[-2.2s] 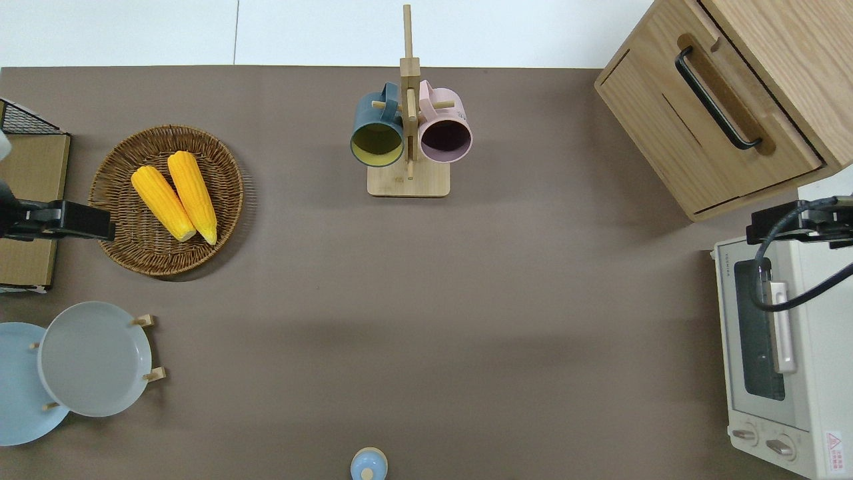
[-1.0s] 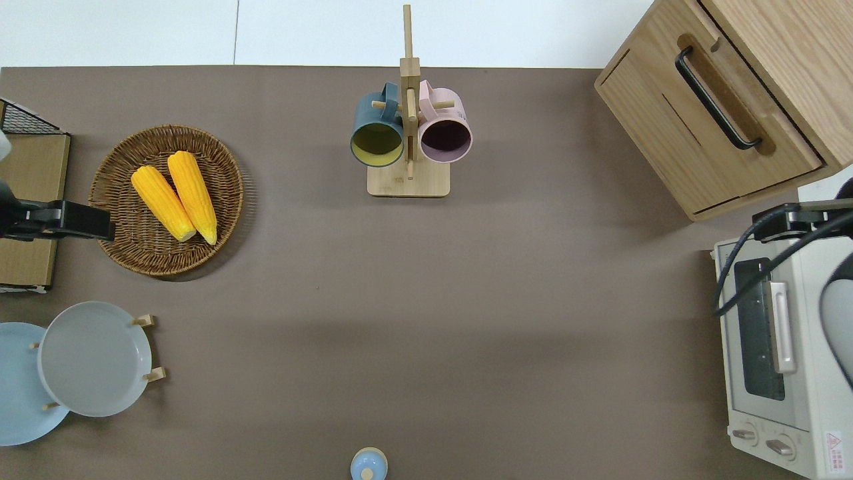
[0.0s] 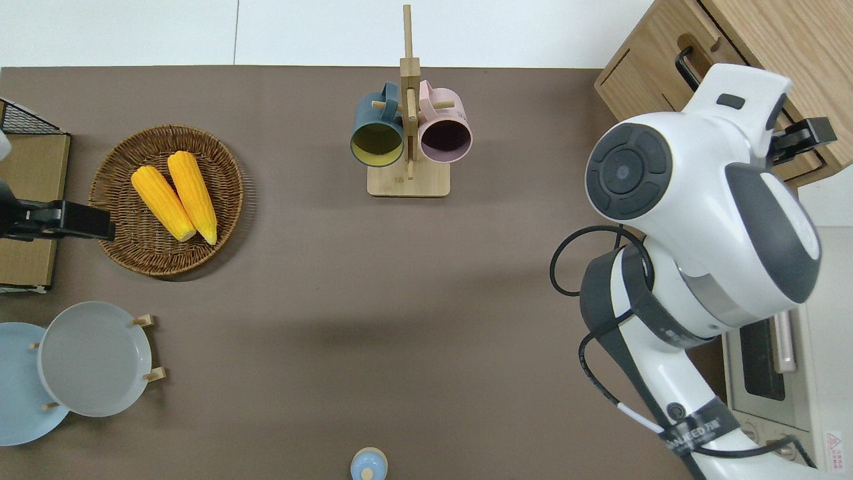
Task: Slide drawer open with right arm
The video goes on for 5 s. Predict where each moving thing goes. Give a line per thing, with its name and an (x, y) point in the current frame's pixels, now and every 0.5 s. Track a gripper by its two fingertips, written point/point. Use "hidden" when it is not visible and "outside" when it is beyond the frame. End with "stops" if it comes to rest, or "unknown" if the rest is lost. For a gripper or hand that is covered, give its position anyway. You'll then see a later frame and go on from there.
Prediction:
wooden drawer with black handle: (792, 64) (792, 64) (792, 64) (792, 64) (792, 64) (790, 65) (779, 71) (750, 88) (725, 103) (701, 117) (680, 127)
small green carton: hidden hidden hidden hidden hidden hidden (769, 93) (736, 112) (709, 129) (685, 143) (665, 154)
right gripper: (832, 128)/(824, 136) (791, 94)/(783, 103) (746, 83)/(740, 92) (736, 76)/(727, 87) (725, 74)/(717, 84) (717, 84)/(713, 89) (703, 92)/(701, 97) (667, 113)/(664, 119) (636, 131)/(633, 137) (609, 146)/(606, 151) (587, 157)/(585, 162)

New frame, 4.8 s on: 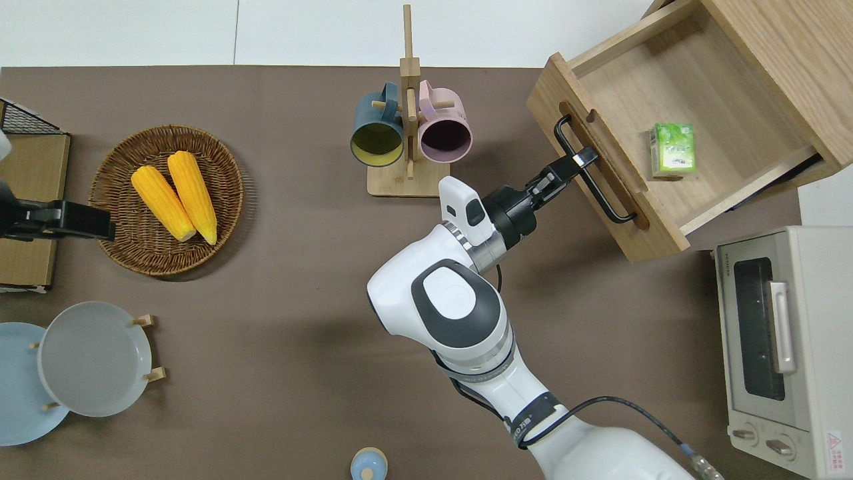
wooden drawer with black handle: (688, 124) (670, 132) (660, 137) stops
small green carton: (672, 151) (655, 159) (645, 167) (646, 167) (648, 169) (648, 169) (648, 169) (648, 169) hidden hidden hidden
right gripper: (596, 153)/(593, 159) (575, 162)/(574, 167) (564, 169)/(562, 175) (560, 168)/(559, 173) (544, 161)/(544, 168) (542, 165)/(543, 173) (546, 189)/(547, 199) (549, 205)/(549, 216) outside outside outside

